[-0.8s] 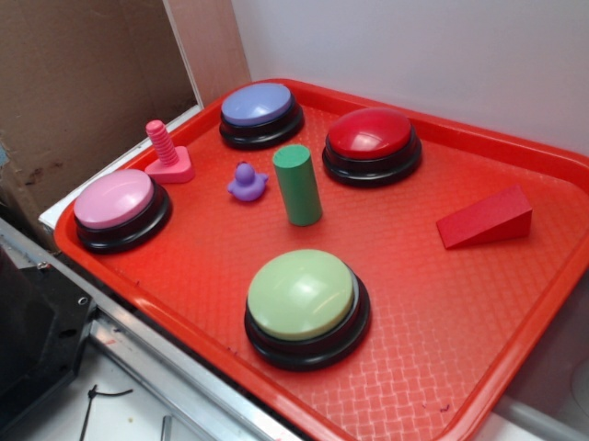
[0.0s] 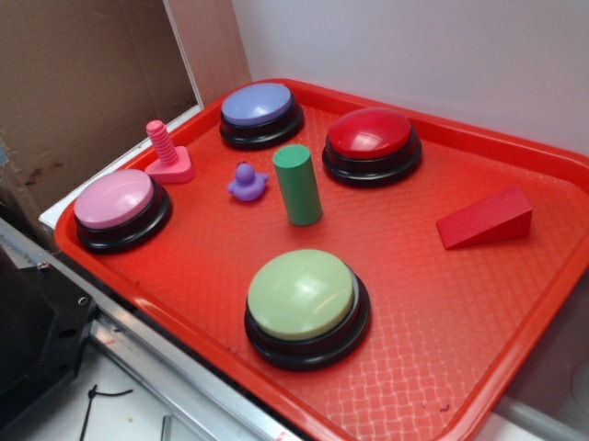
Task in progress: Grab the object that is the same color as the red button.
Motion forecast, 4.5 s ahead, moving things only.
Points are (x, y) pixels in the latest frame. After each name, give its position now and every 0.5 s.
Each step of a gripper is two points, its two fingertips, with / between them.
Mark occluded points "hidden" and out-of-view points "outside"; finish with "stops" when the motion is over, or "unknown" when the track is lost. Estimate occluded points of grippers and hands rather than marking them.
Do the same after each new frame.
red wedge block: (489, 220) (489, 220) (489, 220) (489, 220) (489, 220) (489, 220) (489, 220) (489, 220) (487, 216) (474, 211)
robot's right gripper: outside outside outside outside (421, 41)/(455, 75) (475, 158)/(494, 200) (477, 175)/(493, 218) (501, 187)/(506, 230) (494, 200)/(498, 245) (474, 199)/(482, 240)

